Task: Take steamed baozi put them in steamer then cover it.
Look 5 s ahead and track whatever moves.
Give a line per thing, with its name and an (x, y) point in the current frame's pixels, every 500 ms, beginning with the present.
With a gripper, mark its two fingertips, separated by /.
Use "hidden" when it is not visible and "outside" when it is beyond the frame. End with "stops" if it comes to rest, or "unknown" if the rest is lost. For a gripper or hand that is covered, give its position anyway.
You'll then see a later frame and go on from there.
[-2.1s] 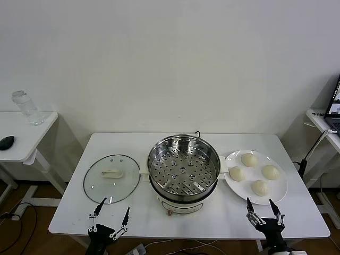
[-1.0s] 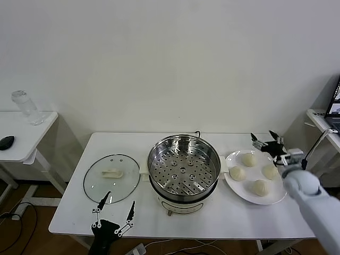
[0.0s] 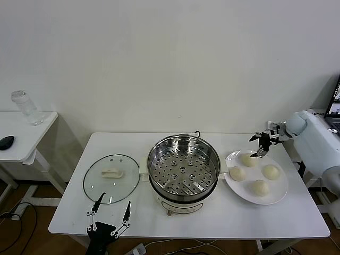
white baozi: (249, 160) (249, 160) (249, 159) (247, 155) (232, 150) (203, 144) (186, 146) (184, 154) stops
robot's left gripper: (103, 195)/(129, 203) (99, 196)/(126, 204) (96, 196)/(123, 203) (91, 193)/(119, 200) (91, 191)/(119, 197) (91, 191)/(119, 197) (87, 189)/(116, 195) (87, 190)/(116, 196) (86, 189)/(115, 195) (89, 188)/(118, 194) (88, 186)/(117, 192)
robot's right gripper: (254, 144)/(255, 160) (251, 150)/(253, 165) (252, 153)/(256, 168) (253, 154)/(256, 166) (224, 122)/(232, 134) (187, 130)/(203, 136) (182, 149)/(198, 153) (178, 151)/(195, 155) (179, 146)/(199, 152) (221, 136)/(236, 151) (241, 151)/(250, 168)

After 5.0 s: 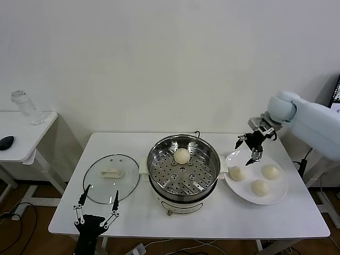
white baozi: (237, 174) (237, 174) (237, 174) (237, 173) (235, 158) (215, 139) (181, 157) (169, 167) (166, 171) stops
robot's left gripper: (89, 187)/(117, 192) (84, 187)/(113, 192) (82, 186)/(112, 192) (82, 186)/(112, 192) (83, 183)/(112, 188) (86, 181)/(115, 187) (85, 176)/(115, 181) (83, 177)/(113, 181) (78, 177)/(109, 181) (79, 176)/(110, 180) (83, 177)/(113, 181)
robot's right gripper: (241, 151)/(250, 168) (242, 159)/(249, 175) (241, 166)/(246, 182) (240, 167)/(245, 180) (238, 150)/(244, 163) (211, 132)/(219, 146) (179, 152)/(187, 166) (170, 161)/(178, 174) (167, 162)/(177, 179) (192, 146)/(202, 165) (252, 148)/(262, 167)

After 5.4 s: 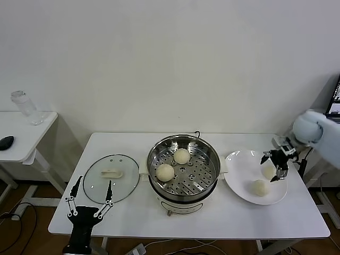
white baozi: (260, 188) (260, 188) (261, 188) (242, 164) (223, 140) (196, 163) (193, 183) (190, 185) stops
robot's left gripper: (80, 178)/(110, 182) (77, 180)/(108, 184) (77, 181)/(108, 185) (73, 179)/(104, 182) (75, 179)/(107, 183) (77, 178)/(109, 183) (76, 179)/(108, 183) (73, 178)/(105, 181) (76, 177)/(107, 181) (77, 175)/(109, 180) (79, 177)/(110, 182)
robot's right gripper: (265, 167)/(274, 185) (260, 177)/(269, 195) (261, 181)/(268, 197) (256, 170)/(263, 183) (215, 134)/(228, 146) (190, 163)/(208, 167) (187, 183)/(204, 183) (181, 185)/(203, 182) (198, 156)/(220, 163) (257, 140)/(269, 158) (278, 158)/(285, 175)

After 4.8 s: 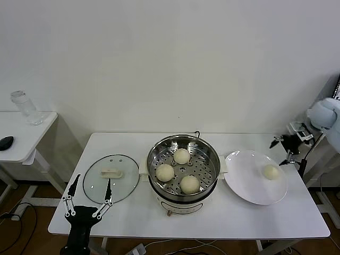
white baozi: (271, 172) (271, 172) (271, 172) (271, 170) (254, 153) (221, 143) (204, 156) (203, 163) (202, 165) stops
robot's left gripper: (78, 176)/(109, 181) (79, 178)/(110, 183) (78, 180)/(109, 184) (77, 179)/(108, 183) (78, 177)/(109, 182) (80, 176)/(110, 180) (77, 174)/(108, 178) (73, 173)/(105, 176) (68, 171)/(101, 175) (68, 169)/(101, 173) (73, 164)/(104, 169)
robot's right gripper: (276, 150)/(284, 168) (276, 162)/(281, 179) (273, 164)/(277, 181) (275, 167)/(278, 180) (258, 143)/(263, 156) (216, 135)/(225, 149) (203, 152)/(213, 165) (204, 157)/(214, 171) (201, 157)/(212, 172) (197, 153)/(210, 171) (172, 111)/(170, 133)

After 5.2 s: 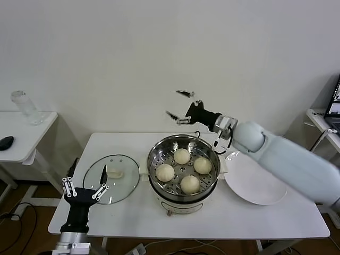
glass lid with cream handle: (112, 179) (112, 179) (112, 179) (112, 179) (112, 179) (112, 179) (112, 179) (112, 179) (111, 179) (106, 172) (98, 148)
robot's left gripper: (76, 160)/(105, 167) (84, 158)/(106, 167) (98, 169)/(109, 180) (106, 172)/(111, 183) (107, 168)/(111, 179) (106, 164)/(110, 174) (107, 160)/(111, 171) (107, 158)/(111, 169) (109, 164)/(110, 168) (102, 161)/(103, 163) (74, 135)/(75, 136)
robot's right gripper: (182, 91)/(170, 111) (235, 96)/(213, 103) (277, 131)/(253, 130) (282, 151)/(259, 149) (278, 156)/(255, 154) (277, 160)/(254, 158) (277, 162)/(254, 160) (278, 161)/(255, 160) (280, 158)/(257, 156) (278, 158)/(255, 156) (277, 158)/(254, 157)

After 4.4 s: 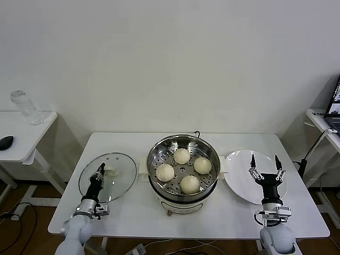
glass lid with cream handle: (108, 177) (100, 153) (109, 141) (146, 151) (182, 161) (184, 163) stops
robot's left gripper: (105, 164)/(106, 165) (77, 141)/(78, 143) (104, 117)/(106, 119) (154, 128)/(155, 130) (173, 139)/(174, 141) (179, 141)/(180, 143) (183, 144)/(183, 146) (183, 144)/(183, 146) (183, 145)/(182, 147) (182, 143)/(181, 149) (177, 140)/(178, 155)
robot's right gripper: (278, 158)/(255, 156) (277, 158)/(254, 157) (278, 157)/(255, 156) (280, 160)/(257, 157) (280, 161)/(258, 158) (282, 164)/(260, 161) stops

